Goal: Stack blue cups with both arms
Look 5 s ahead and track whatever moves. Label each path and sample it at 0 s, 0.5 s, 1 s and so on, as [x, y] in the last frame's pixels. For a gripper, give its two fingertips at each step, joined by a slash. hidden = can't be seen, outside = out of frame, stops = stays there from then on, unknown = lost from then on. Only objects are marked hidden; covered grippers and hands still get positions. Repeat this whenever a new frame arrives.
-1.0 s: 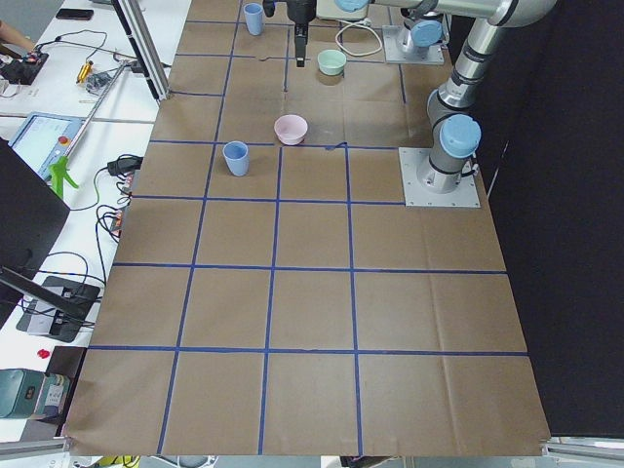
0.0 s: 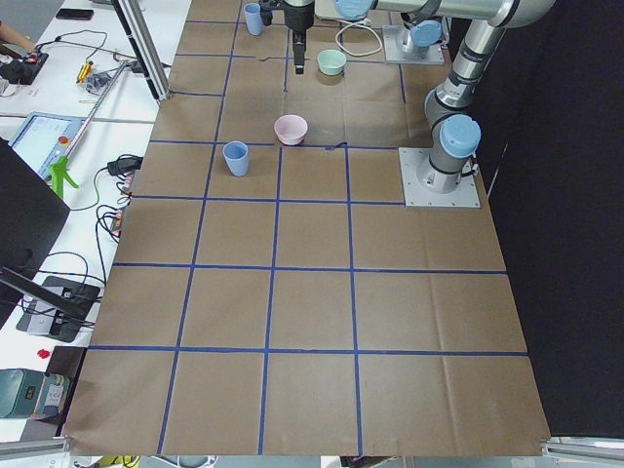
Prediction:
blue cup: [236, 159] [236, 159] [236, 159] [236, 159] [237, 159] [239, 154] [243, 128] [248, 102] [252, 79] [252, 84] [252, 86]
right gripper: [299, 74]/[299, 68] [278, 98]/[278, 92] [257, 122]/[257, 116] [241, 142]/[242, 136] [240, 149]/[241, 144] [240, 149]/[241, 145] [244, 123]/[245, 119] [249, 96]/[250, 93] [253, 73]/[254, 70] [252, 78]/[254, 75] [251, 78]/[253, 74]

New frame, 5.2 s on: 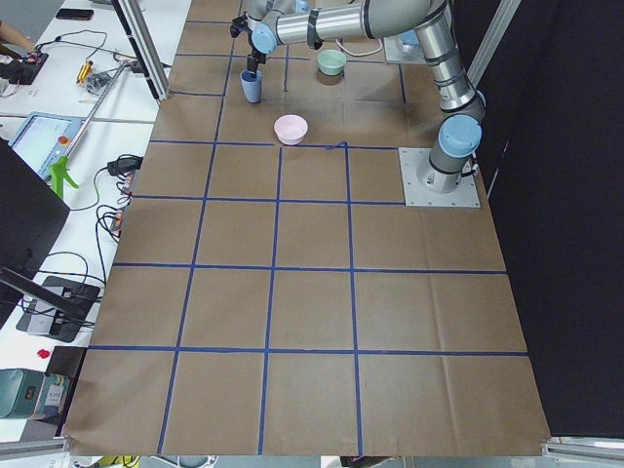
blue cup: hidden hidden hidden hidden hidden [248, 56] [249, 64] [250, 72] stops
left gripper: outside outside outside outside outside [248, 47]/[248, 44] [250, 54]/[248, 51] [251, 62]/[248, 57] [250, 47]/[247, 43] [249, 35]/[246, 31] outside
right gripper: [251, 77]/[253, 72] [256, 50]/[257, 46] [271, 53]/[271, 49] [279, 55]/[280, 50] [287, 56]/[288, 51] [293, 58]/[294, 52] stops

